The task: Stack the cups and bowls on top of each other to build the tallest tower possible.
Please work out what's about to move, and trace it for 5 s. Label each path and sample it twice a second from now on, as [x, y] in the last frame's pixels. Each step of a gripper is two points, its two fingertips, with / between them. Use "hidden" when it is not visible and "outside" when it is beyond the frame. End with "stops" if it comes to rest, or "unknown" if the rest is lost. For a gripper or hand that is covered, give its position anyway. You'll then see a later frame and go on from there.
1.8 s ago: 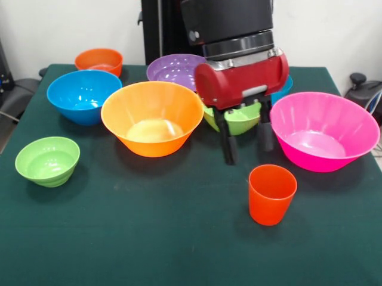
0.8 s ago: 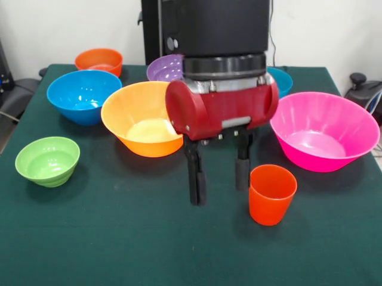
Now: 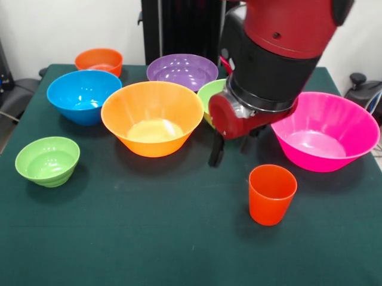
large green bowl: [233, 106] [233, 106] [233, 106] [233, 106] [233, 106] [233, 106] [234, 106] [237, 105] [240, 103] [242, 95] [242, 94]
small translucent blue bowl: hidden [267, 86] [267, 86] [267, 86] [267, 86] [267, 86] [267, 86] [268, 86] [270, 85] [277, 81] [279, 80]
red robot gripper: [214, 166]/[244, 151] [180, 128]/[212, 119] [156, 95]/[190, 90] [183, 71]/[214, 64] [216, 60]/[246, 51] [216, 65]/[242, 57] [205, 81]/[230, 75] [208, 105]/[230, 99] [221, 102]/[242, 95] [226, 98]/[246, 90] [233, 87]/[252, 79]

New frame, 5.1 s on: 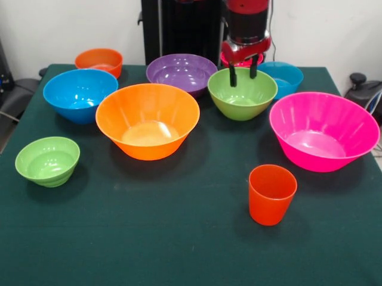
red robot gripper: [233, 86]/[253, 77] [233, 73]/[253, 66] [234, 69]/[254, 63] [233, 79]/[253, 73] [224, 87]/[244, 83] [207, 94]/[229, 89] [200, 102]/[223, 97] [202, 108]/[224, 101] [207, 107]/[229, 100] [222, 105]/[244, 97] [229, 105]/[251, 96]

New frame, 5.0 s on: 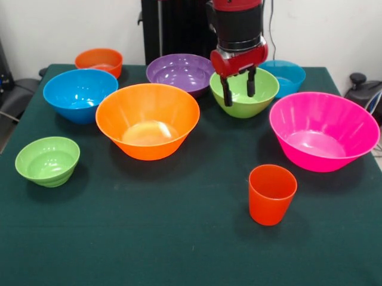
large green bowl: [244, 91] [244, 91] [244, 91] [244, 91] [247, 89] [253, 86] [251, 88] [240, 95] [236, 96] [243, 87] [256, 75]
red robot gripper: [229, 105]/[251, 96] [229, 108]/[251, 98] [231, 109]/[253, 99] [231, 109]/[251, 99] [231, 107]/[246, 99] [231, 104]/[239, 98] [230, 101]/[236, 95] [221, 96]/[227, 89] [212, 92]/[219, 85] [215, 86]/[222, 79] [224, 80]/[231, 75]

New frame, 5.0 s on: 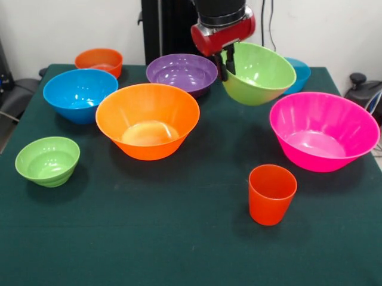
large green bowl: [257, 74] [273, 79] [281, 83] [278, 87] [283, 103] [310, 123] [334, 137] [323, 140] [311, 151] [304, 154] [301, 155]
red robot gripper: [224, 80]/[232, 74] [237, 90]/[245, 83] [242, 99]/[251, 92] [235, 107]/[244, 99] [236, 124]/[247, 117] [260, 144]/[270, 138] [284, 165]/[295, 156] [274, 171]/[285, 163] [261, 183]/[273, 175] [253, 186]/[265, 177] [249, 189]/[262, 179]

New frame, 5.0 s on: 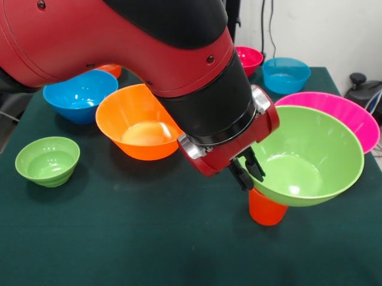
large green bowl: [300, 155] [298, 156] [292, 148] [285, 143] [281, 145] [277, 145] stops
red robot gripper: [248, 189]/[261, 179] [246, 189]/[259, 180] [244, 183]/[255, 173] [241, 179]/[252, 169] [238, 181]/[248, 171] [232, 182]/[243, 171] [230, 182]/[241, 172] [229, 182]/[240, 172] [230, 183]/[241, 173] stops

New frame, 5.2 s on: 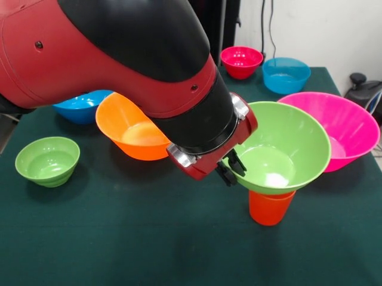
large green bowl: [275, 148] [281, 145] [280, 147] [281, 150] [283, 154] [286, 155] [286, 156] [286, 157] stops
red robot gripper: [232, 185]/[243, 175] [238, 183]/[248, 173] [237, 185]/[247, 175] [237, 189]/[248, 178] [239, 192]/[250, 182] [242, 193]/[253, 183] [242, 194]/[254, 184] [242, 195]/[253, 185] stops

